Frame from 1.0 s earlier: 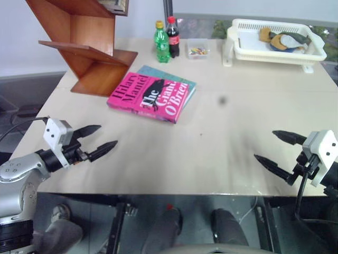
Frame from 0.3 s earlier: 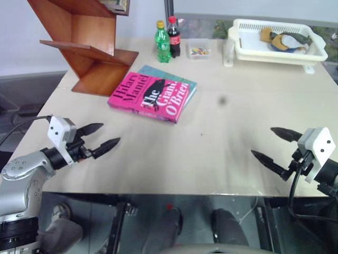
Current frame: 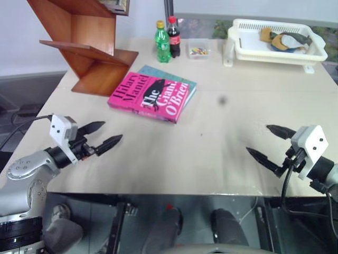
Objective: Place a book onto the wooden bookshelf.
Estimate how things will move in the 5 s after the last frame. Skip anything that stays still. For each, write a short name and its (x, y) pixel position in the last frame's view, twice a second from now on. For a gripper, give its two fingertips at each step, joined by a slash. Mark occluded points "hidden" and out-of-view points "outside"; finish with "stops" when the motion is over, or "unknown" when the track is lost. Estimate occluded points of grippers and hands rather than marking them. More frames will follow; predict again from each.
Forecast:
pink hardcover book: (151, 97) (151, 97) (153, 96) (153, 96) (153, 96) (152, 95) (149, 95) (146, 98) (143, 76) (141, 50) (138, 24)
left gripper: (105, 122)/(123, 135) (143, 114)/(142, 120) (144, 107)/(143, 115) (149, 102)/(146, 111) (151, 100)/(148, 108) (145, 100)/(144, 107) (139, 101)/(139, 107) (136, 104)/(136, 110) (129, 80)/(130, 88) (121, 51)/(124, 63) (114, 23)/(117, 38)
right gripper: (266, 126)/(246, 147) (214, 99)/(198, 125) (209, 104)/(195, 132) (222, 110)/(208, 138) (232, 114)/(218, 141) (233, 112)/(218, 140) (232, 110)/(217, 137) (230, 109)/(215, 136) (230, 103)/(214, 130) (230, 94)/(214, 122) (229, 86)/(213, 114)

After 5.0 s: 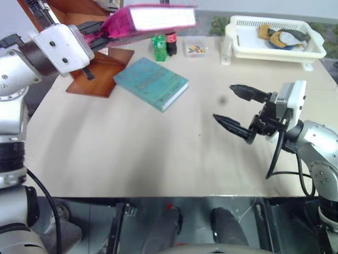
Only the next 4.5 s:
pink hardcover book: (138, 24) (82, 35) (66, 41) (64, 41) (69, 46) (72, 46) (79, 44) (70, 43) stops
left gripper: (114, 23)/(117, 38) (69, 28)/(72, 38) (63, 34)/(65, 44) (68, 34)/(69, 45) (59, 31)/(71, 49) (42, 29)/(64, 53) (126, 77)/(127, 83) (105, 41)/(111, 51) (108, 38)/(114, 48) (129, 78)/(144, 81)
right gripper: (229, 86)/(213, 114) (224, 81)/(207, 110) (225, 51)/(202, 83) (226, 49)/(202, 81) (226, 53)/(203, 84) (227, 58)/(204, 88) (234, 63)/(212, 93) (237, 62)/(213, 91) stops

